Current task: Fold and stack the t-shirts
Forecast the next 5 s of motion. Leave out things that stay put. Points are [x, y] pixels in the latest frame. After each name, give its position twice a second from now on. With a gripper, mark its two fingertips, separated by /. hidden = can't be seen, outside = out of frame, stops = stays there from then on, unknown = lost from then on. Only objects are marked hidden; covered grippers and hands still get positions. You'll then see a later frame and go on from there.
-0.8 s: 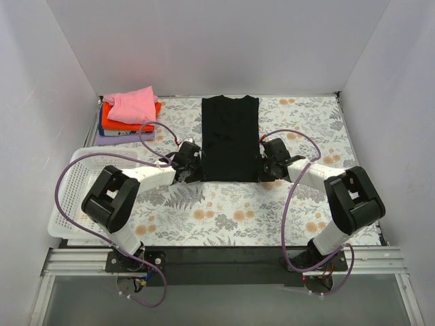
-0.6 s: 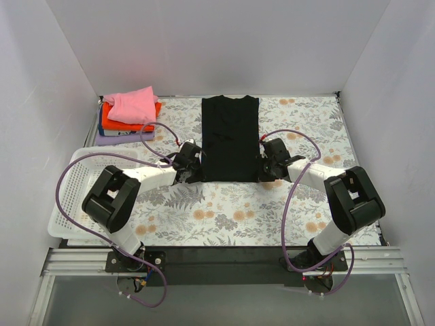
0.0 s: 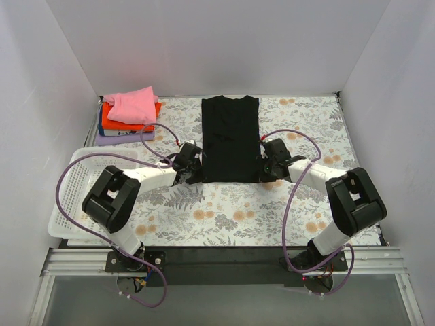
black t-shirt: [230, 139] [232, 151] [233, 161] [233, 158] [234, 151] [233, 150] [232, 147] [232, 143] stops
robot's left gripper: [203, 180]/[204, 179] [205, 192]/[207, 192] [211, 193]/[212, 192] [211, 179]/[213, 178] [205, 154]/[206, 153] [202, 144]/[203, 144] [202, 136]/[203, 135] [194, 128]/[207, 118] [184, 125]/[199, 114] [191, 148]/[204, 138] [197, 152]/[210, 141]
robot's right gripper: [258, 179]/[258, 179] [263, 188]/[263, 188] [266, 192]/[266, 192] [265, 167]/[265, 167] [263, 142]/[263, 142] [258, 135]/[258, 135] [255, 126]/[255, 126] [248, 118]/[259, 117] [250, 112]/[267, 112] [241, 136]/[251, 135] [241, 148]/[251, 147]

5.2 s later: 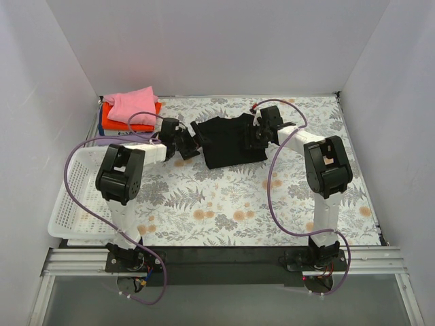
black t-shirt: [232, 141] [235, 140] [237, 140] [234, 138] [185, 104] [144, 94] [133, 101] [130, 104] stops
robot's left gripper: [200, 153]/[213, 142] [211, 151]/[225, 141] [229, 148]/[236, 143] [228, 144]/[231, 143] [189, 107]/[191, 107] [149, 92]/[151, 91] [129, 98]/[131, 97] [108, 107]/[125, 99] [92, 111]/[111, 99] [111, 100]/[135, 88] [186, 158]/[210, 154]
robot's right gripper: [241, 148]/[251, 147] [241, 148]/[251, 148] [242, 149]/[251, 148] [241, 152]/[255, 151] [246, 153]/[262, 152] [249, 165]/[265, 163] [251, 164]/[267, 163] [254, 163]/[271, 161] [257, 161]/[276, 158] [260, 157]/[280, 153] [263, 153]/[283, 149]

